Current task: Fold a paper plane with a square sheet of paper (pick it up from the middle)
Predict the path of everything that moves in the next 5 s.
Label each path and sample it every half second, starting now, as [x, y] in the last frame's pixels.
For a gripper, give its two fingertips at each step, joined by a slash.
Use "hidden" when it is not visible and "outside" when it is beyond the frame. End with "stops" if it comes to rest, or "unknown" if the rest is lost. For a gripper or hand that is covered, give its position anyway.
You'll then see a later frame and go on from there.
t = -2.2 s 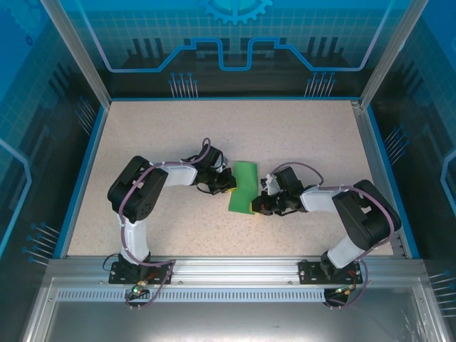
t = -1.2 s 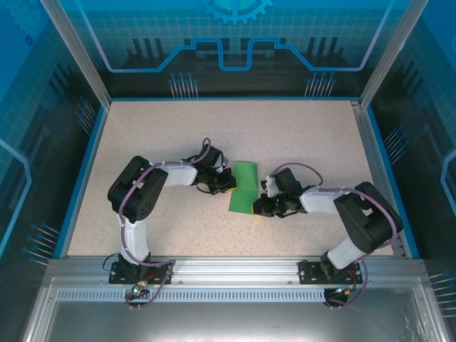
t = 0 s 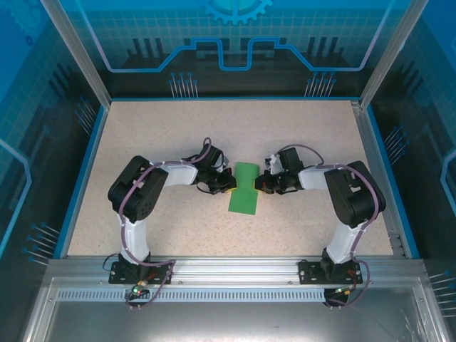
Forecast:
robot's right gripper: [254, 188]/[254, 188] [253, 188]/[253, 188] [253, 179]/[253, 179] [255, 181]/[255, 181] [255, 174]/[255, 174] [256, 174]/[256, 174] [256, 168]/[256, 168] [256, 169]/[256, 169] [256, 165]/[256, 165] [258, 170]/[258, 170] [257, 170]/[257, 170]

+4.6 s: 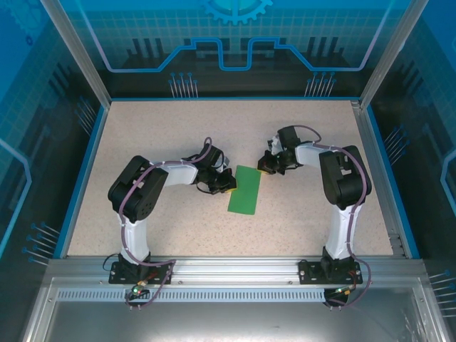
robot's right gripper: [258, 170]/[258, 170] [256, 167]/[257, 168] [256, 177]/[256, 177] [258, 179]/[259, 180] [254, 193]/[254, 194] [251, 191]/[251, 192] [249, 209]/[250, 209] [246, 211]/[247, 212] [253, 201]/[254, 201] [255, 169]/[255, 170] [255, 174]/[256, 175]

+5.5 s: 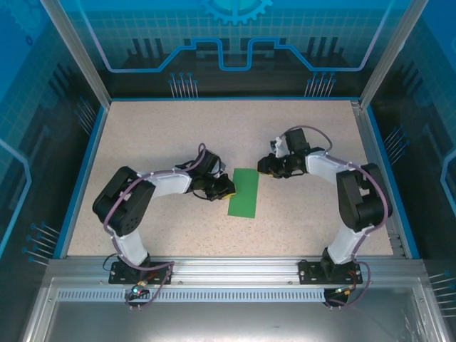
robot's left gripper: [233, 194]/[235, 193] [223, 187]/[229, 182] [225, 187]/[232, 181] [226, 187]/[234, 181] [227, 189]/[236, 183] [227, 189]/[236, 183] [228, 189]/[238, 182] [230, 187]/[240, 182] [232, 188]/[241, 183] [234, 188]/[241, 184] [236, 190]/[240, 187]
robot's right gripper: [257, 170]/[261, 172] [250, 194]/[257, 196] [250, 197]/[256, 200] [250, 197]/[256, 200] [251, 196]/[257, 198] stops

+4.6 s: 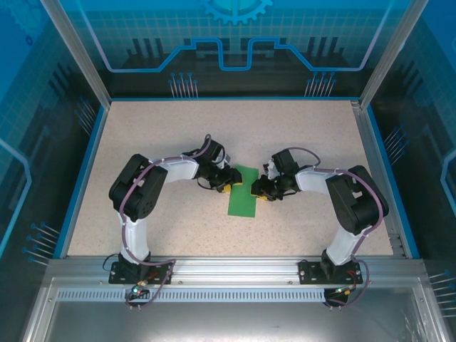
robot's left gripper: [234, 188]/[241, 184] [236, 189]/[240, 187] [238, 187]/[239, 186] [238, 187]/[240, 185] [238, 187]/[239, 186] [235, 189]/[241, 185] [223, 190]/[232, 184] [236, 207]/[239, 206] [236, 212]/[237, 211] [230, 209]/[231, 209] [228, 208]/[229, 208]
robot's right gripper: [252, 194]/[257, 196] [252, 193]/[258, 195] [244, 202]/[256, 199] [226, 210]/[238, 201] [234, 210]/[242, 203] [239, 206]/[239, 206] [253, 199]/[253, 199] [252, 198]/[252, 198] [252, 199]/[252, 199] [249, 196]/[249, 196] [249, 195]/[249, 195]

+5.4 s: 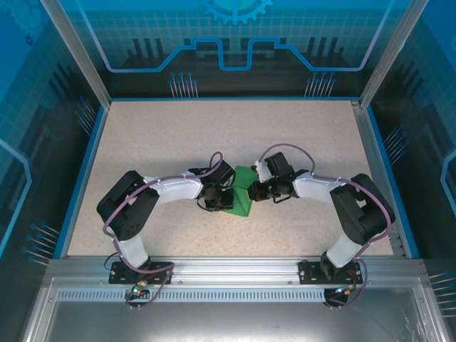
robot's left gripper: [228, 208]/[229, 208] [227, 208]/[229, 208] [227, 208]/[228, 208] [226, 208]/[229, 208] [226, 208]/[229, 208] [226, 194]/[226, 194] [237, 188]/[237, 188] [241, 191]/[241, 191] stops
robot's right gripper: [248, 195]/[249, 195] [248, 195]/[249, 195] [248, 196]/[249, 196] [249, 197]/[249, 197] [248, 197]/[249, 197] [248, 197]/[249, 196] [248, 197]/[249, 196] [248, 197]/[249, 196] [248, 197]/[249, 197] [248, 187]/[254, 187] [236, 203]/[237, 203]

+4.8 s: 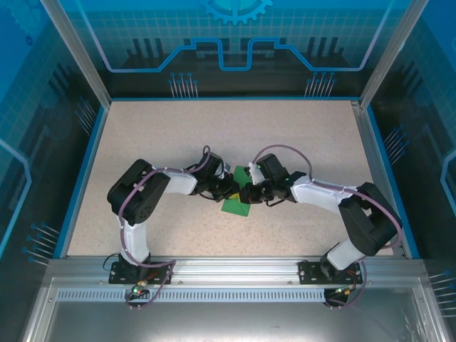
robot's right gripper: [240, 198]/[240, 198] [236, 206]/[237, 206] [240, 207]/[241, 207] [239, 207]/[240, 208] [240, 209]/[240, 209] [242, 212]/[243, 212] [244, 214]/[244, 214] [243, 216]/[244, 216] [244, 216]/[245, 216] [239, 210]/[240, 210] [243, 212]/[243, 212]

